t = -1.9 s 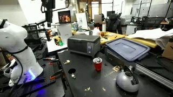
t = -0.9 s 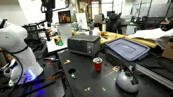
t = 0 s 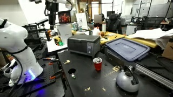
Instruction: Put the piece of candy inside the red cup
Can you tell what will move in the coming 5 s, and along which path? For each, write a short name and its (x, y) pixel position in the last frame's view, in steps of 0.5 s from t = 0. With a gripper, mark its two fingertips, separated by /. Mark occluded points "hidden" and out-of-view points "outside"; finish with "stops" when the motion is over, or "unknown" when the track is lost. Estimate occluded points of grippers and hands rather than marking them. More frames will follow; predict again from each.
gripper: (53, 29)/(54, 25) (59, 35)/(62, 30) (64, 41)/(68, 36) (68, 45)/(72, 40) (71, 49)/(75, 43) (74, 56)/(80, 50) (75, 61)/(81, 55) (74, 65)/(81, 58) (72, 69)/(80, 62) (68, 75)/(76, 68) (63, 78)/(71, 72)

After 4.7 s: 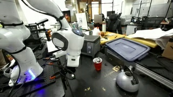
green and white wrapped candy: (74, 76) (74, 76) (74, 76) (74, 76) hidden hidden hidden hidden hidden hidden (73, 64)
gripper: (65, 77)/(73, 70) (63, 78)/(71, 71) (66, 76)/(74, 69) (71, 77)/(79, 70) (72, 80)/(80, 73) (69, 80)/(77, 74) (69, 79)/(74, 75) (71, 77)/(73, 75) (71, 74)/(73, 72) (72, 68)/(74, 67) (71, 65)/(73, 64)

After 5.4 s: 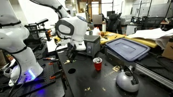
green and white wrapped candy: (73, 61) (77, 55) (82, 50) (87, 48) (90, 46) (93, 47) (97, 50) (98, 53) (98, 57) (98, 61) (98, 61)
gripper: (71, 63)/(73, 61) (75, 57)/(76, 56) (82, 52)/(82, 51) (88, 48)/(88, 46) (91, 47)/(91, 45) (93, 48)/(93, 47) (97, 51)/(97, 50) (98, 55)/(98, 54) (98, 57)/(98, 54) (97, 58)/(98, 52) (94, 54)/(95, 48)

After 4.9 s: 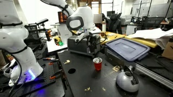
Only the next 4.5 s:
gripper: (95, 55)/(96, 49) (91, 49)/(91, 45) (88, 45)/(88, 41) (83, 42)/(83, 39) (81, 40)/(81, 38) (76, 39)/(76, 37) (71, 35)/(71, 34) (68, 31)/(67, 30) (67, 29)/(64, 27) (64, 25)/(61, 23)

